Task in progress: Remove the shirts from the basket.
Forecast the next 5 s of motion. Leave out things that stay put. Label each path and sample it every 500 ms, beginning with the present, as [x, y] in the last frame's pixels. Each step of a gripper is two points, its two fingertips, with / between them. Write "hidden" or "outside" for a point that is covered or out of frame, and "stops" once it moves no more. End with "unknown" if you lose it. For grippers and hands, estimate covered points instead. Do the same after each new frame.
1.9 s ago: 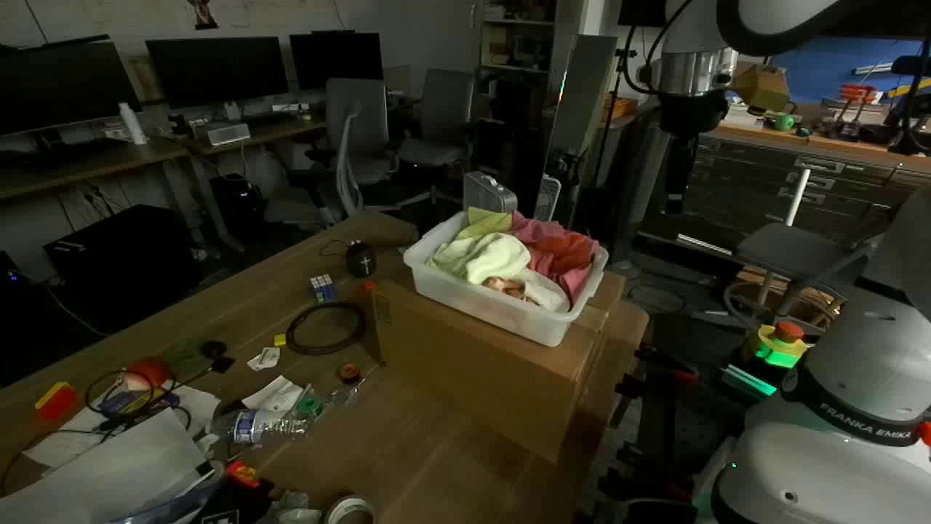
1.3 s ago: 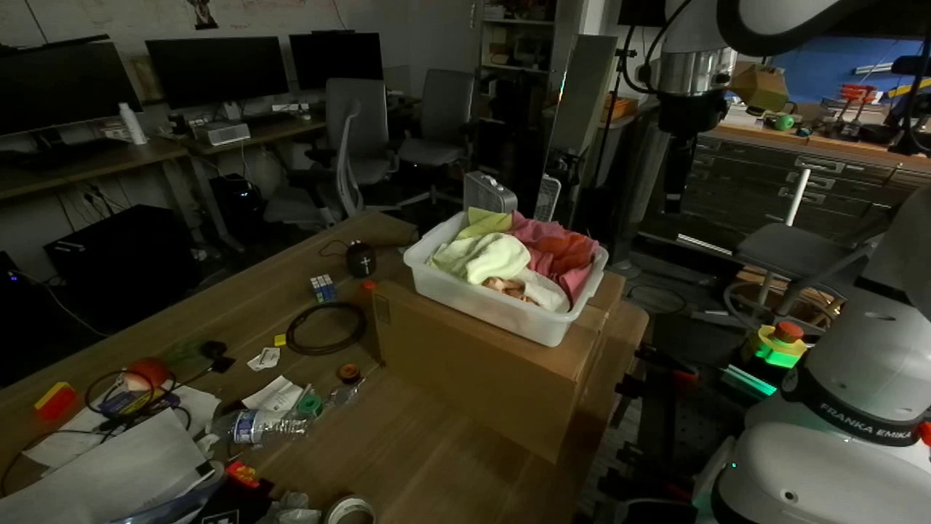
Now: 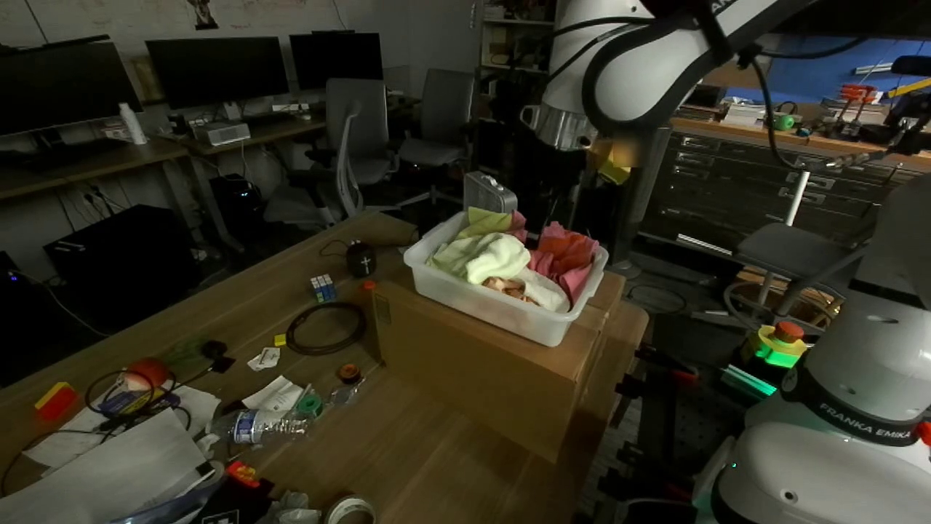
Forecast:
pale green towel: [482, 256] [478, 257] [475, 258] [473, 259] [473, 260] [474, 256] [480, 228] [472, 170] [464, 147] [459, 163] [455, 195]
pink shirt: [556, 253] [556, 255] [557, 256] [557, 257] [557, 259] [558, 260] [562, 261] [547, 237] [535, 232] [538, 249] [561, 273]
white towel: [541, 288] [541, 288] [541, 288] [541, 289] [541, 289] [540, 285] [535, 261] [515, 216] [496, 205] [493, 223] [509, 249]
peach printed shirt: [505, 287] [505, 288] [505, 288] [510, 291] [514, 291] [514, 289] [498, 274] [481, 251] [471, 246] [471, 258] [479, 276]
gripper: [543, 225]/[530, 247] [531, 252]/[519, 274] [528, 262]/[517, 283] [526, 266]/[514, 287] [523, 275]/[516, 287] [519, 276]/[518, 278] [524, 240]/[522, 241] [517, 177]/[514, 178] [503, 144]/[501, 144] [503, 182]/[501, 182] [514, 207]/[512, 207]

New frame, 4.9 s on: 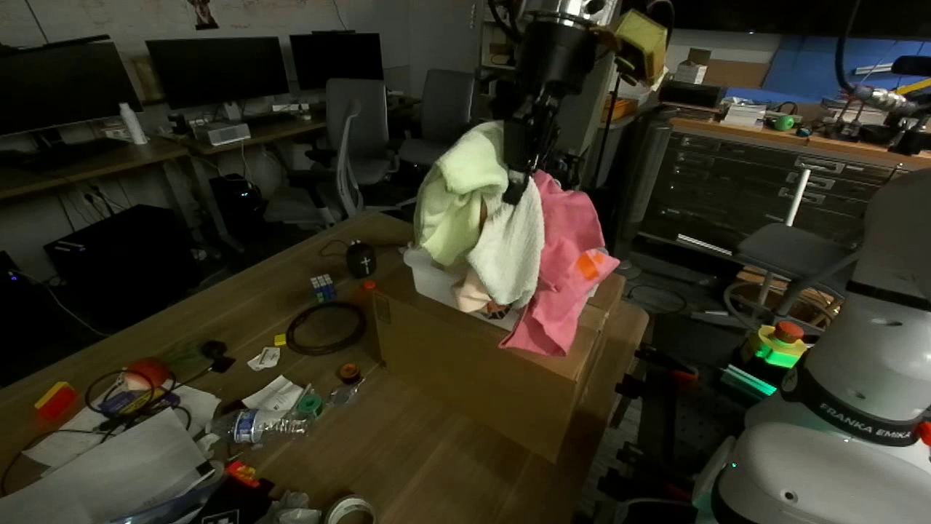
pale green towel: [460, 191] [442, 207] [395, 328] [347, 457] [342, 467] stops
pink shirt: [560, 266] [564, 292] [512, 356] [456, 423] stops
white towel: [509, 245] [508, 262] [481, 358] [451, 460] stops
peach printed shirt: [482, 268] [472, 299] [448, 388] [424, 481] stops
small orange toy: [243, 475] [243, 475] [234, 471] [225, 467] [159, 424] [151, 421] stops
gripper: [513, 201]/[511, 202] [506, 210]/[506, 210] [442, 189]/[441, 189] [448, 225]/[449, 245] [481, 188]/[473, 226] [513, 176]/[497, 206] [496, 193]/[481, 218] [477, 216]/[463, 240] [478, 226]/[464, 249] [480, 252]/[468, 273] [476, 273]/[471, 281]

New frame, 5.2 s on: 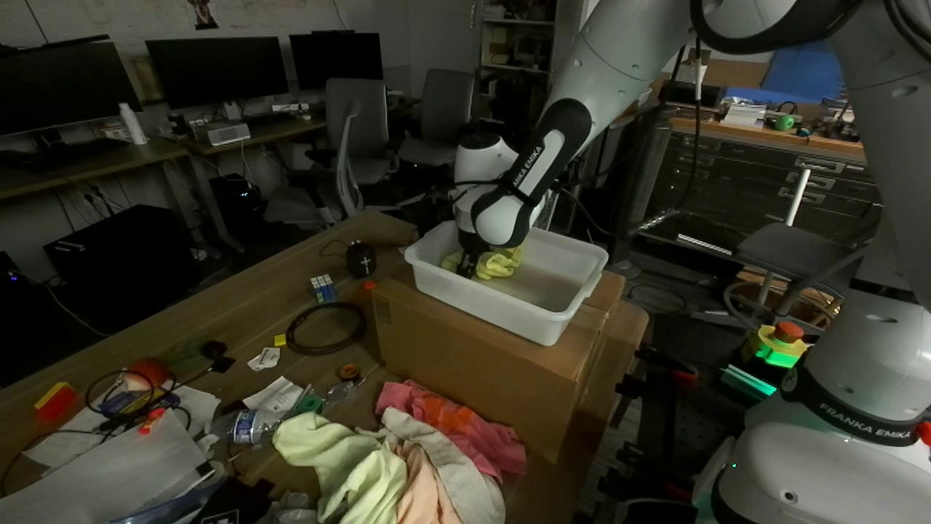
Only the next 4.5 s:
yellow cloth: [486, 258] [489, 228] [498, 196] [503, 193] [497, 246] [482, 300] [449, 352] [416, 405] [409, 433] [412, 440]
gripper: [473, 278]/[471, 280] [474, 231]/[474, 231] [491, 169]/[491, 169] [491, 174]/[491, 174] [474, 233]/[474, 233] [464, 268]/[464, 268] [402, 267]/[402, 267] [396, 252]/[390, 267] [439, 226]/[428, 261] [536, 207]/[525, 242]

